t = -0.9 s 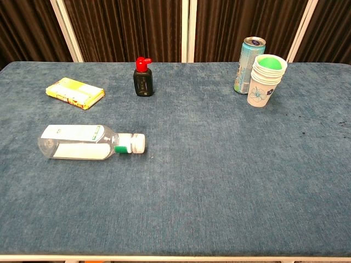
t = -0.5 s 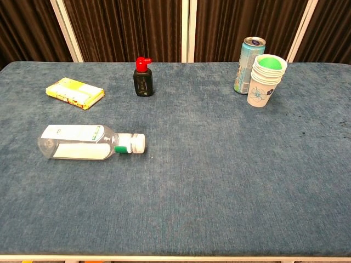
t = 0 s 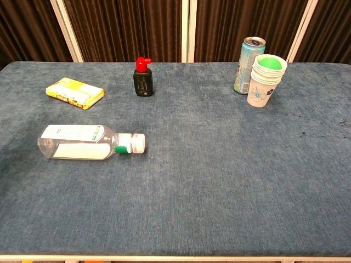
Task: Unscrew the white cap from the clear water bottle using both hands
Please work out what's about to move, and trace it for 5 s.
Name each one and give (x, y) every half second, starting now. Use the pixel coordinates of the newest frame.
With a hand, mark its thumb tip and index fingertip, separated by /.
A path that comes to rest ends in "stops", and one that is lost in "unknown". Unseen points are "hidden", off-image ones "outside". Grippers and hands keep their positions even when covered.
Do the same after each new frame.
clear water bottle: (88, 142) (88, 142) (88, 142) (94, 140) (111, 81) (145, 78) (165, 76) (166, 75) (165, 74) (164, 71) (163, 66)
white bottle cap: (139, 144) (139, 144) (139, 144) (148, 136) (166, 39) (206, 28) (231, 20) (232, 20) (235, 19) (232, 16) (232, 8)
left robot hand: outside (69, 149)/(97, 102) (72, 157)/(90, 121) (83, 151)/(89, 124) (96, 101)/(100, 67) (128, 100)/(132, 63) (146, 99)/(151, 60) (146, 98)/(150, 59) (145, 96)/(148, 58) (145, 94)/(149, 55) (144, 90)/(148, 50)
right robot hand: outside outside outside outside outside outside (268, 43)/(231, 5) (263, 42)/(226, 0) (262, 52)/(217, 11) (262, 47)/(216, 7) (259, 26)/(218, 2)

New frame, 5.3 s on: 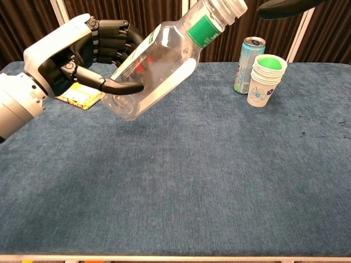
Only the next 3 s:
clear water bottle: (163, 62) (164, 60) (162, 58) (149, 78) (132, 104) (119, 136) (119, 133)
white bottle cap: (233, 2) (235, 0) (233, 0) (255, 0) (283, 4) (295, 60) (261, 113)
left robot hand: (144, 87)/(148, 47) (145, 86)/(149, 45) (144, 85)/(147, 44) (132, 100)/(136, 62) (118, 119)/(124, 85) (104, 146)/(120, 114) (70, 111)/(83, 63)
right robot hand: (258, 11)/(219, 0) (246, 8)/(222, 0) (240, 2)/(223, 0) (262, 2)/(246, 0) (289, 6)/(273, 3) (302, 70)/(281, 43) (267, 120)/(255, 102)

